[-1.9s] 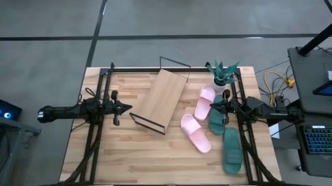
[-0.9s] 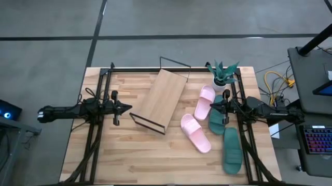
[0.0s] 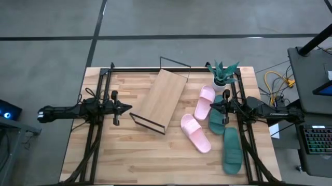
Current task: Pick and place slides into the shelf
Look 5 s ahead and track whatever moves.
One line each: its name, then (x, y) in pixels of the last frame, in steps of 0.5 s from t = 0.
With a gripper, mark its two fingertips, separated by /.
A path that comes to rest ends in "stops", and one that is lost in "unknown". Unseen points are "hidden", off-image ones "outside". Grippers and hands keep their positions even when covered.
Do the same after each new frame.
robot's left gripper: (131, 107)/(131, 107) (131, 107)/(131, 107) (131, 107)/(131, 107) (131, 107)/(131, 107) (131, 107)/(131, 107) (131, 107)/(131, 107) (131, 107)/(131, 107) (131, 107)/(131, 107) (131, 106)/(131, 106) (129, 104)/(129, 104) (127, 98)/(128, 103)
robot's right gripper: (210, 105)/(210, 105) (210, 105)/(210, 105) (210, 105)/(210, 105) (210, 105)/(210, 105) (210, 105)/(210, 105) (210, 105)/(210, 105) (210, 105)/(210, 105) (210, 105)/(210, 105) (210, 105)/(210, 105) (211, 103)/(211, 103) (210, 100)/(211, 94)

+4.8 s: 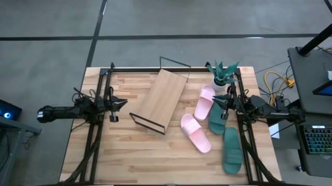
pink slide sandal: (196, 133) (196, 133) (196, 133) (196, 133) (196, 133) (196, 133) (195, 133) (195, 131) (195, 130) (188, 119) (176, 112)
robot's right gripper: (212, 99)/(212, 97) (206, 100)/(208, 92) (199, 102)/(200, 95) (199, 120)/(198, 113) (200, 134)/(198, 127) (197, 129)/(196, 122) (196, 128)/(195, 122) (195, 123)/(195, 123) (192, 121)/(192, 121) (185, 110)/(185, 110) (172, 101)/(172, 101)

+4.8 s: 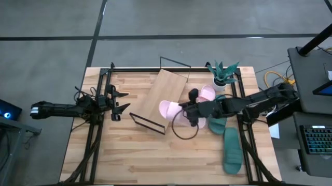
pink slide sandal: (182, 114) (169, 110) (159, 108) (156, 110) (156, 112) stops
robot's right gripper: (178, 105)/(178, 105) (166, 100)/(166, 100) (155, 100)/(155, 100) (153, 103)/(153, 103) (153, 104)/(153, 103) (154, 107)/(153, 102) (158, 109)/(156, 102) (170, 110)/(167, 103) (179, 125)/(175, 118) (177, 123)/(173, 117) (175, 122)/(172, 117)

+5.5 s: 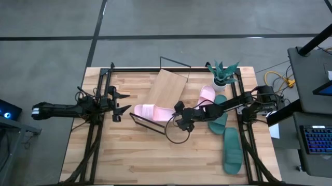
robot's right gripper: (175, 120)/(172, 115) (174, 120)/(172, 116) (173, 118)/(172, 116) (171, 123)/(171, 122) (169, 122)/(169, 121) (167, 127)/(167, 125) (168, 129)/(167, 128) (168, 132)/(167, 130) (169, 133)/(167, 129) (171, 132)/(168, 127) (181, 118)/(180, 112)

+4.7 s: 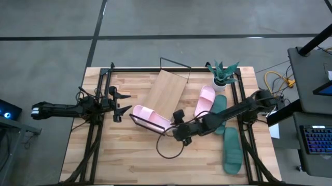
pink slide sandal: (205, 102) (205, 102) (205, 102) (205, 102) (205, 102) (205, 102) (204, 102) (203, 102) (199, 102) (186, 107) (176, 108)
robot's right gripper: (173, 130)/(171, 124) (187, 112)/(188, 106) (196, 97)/(198, 92) (202, 102)/(203, 97) (205, 101)/(206, 95) (206, 100)/(208, 94) (205, 100)/(206, 94) (202, 95)/(203, 94) (196, 94)/(196, 94) (182, 101)/(181, 101) (170, 106)/(170, 105)

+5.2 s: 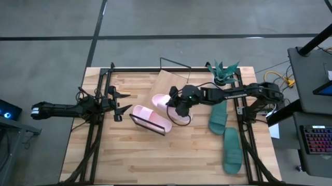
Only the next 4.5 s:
pink slide sandal: (172, 107) (168, 105) (165, 104) (162, 104) (160, 104) stops
robot's right gripper: (166, 105)/(166, 105) (162, 101)/(162, 101) (159, 102)/(159, 102) (158, 102)/(158, 102) (154, 102)/(154, 102) (153, 103)/(153, 103) (155, 105)/(153, 103) (155, 106)/(152, 103) (159, 102)/(156, 98) (174, 101)/(172, 96)

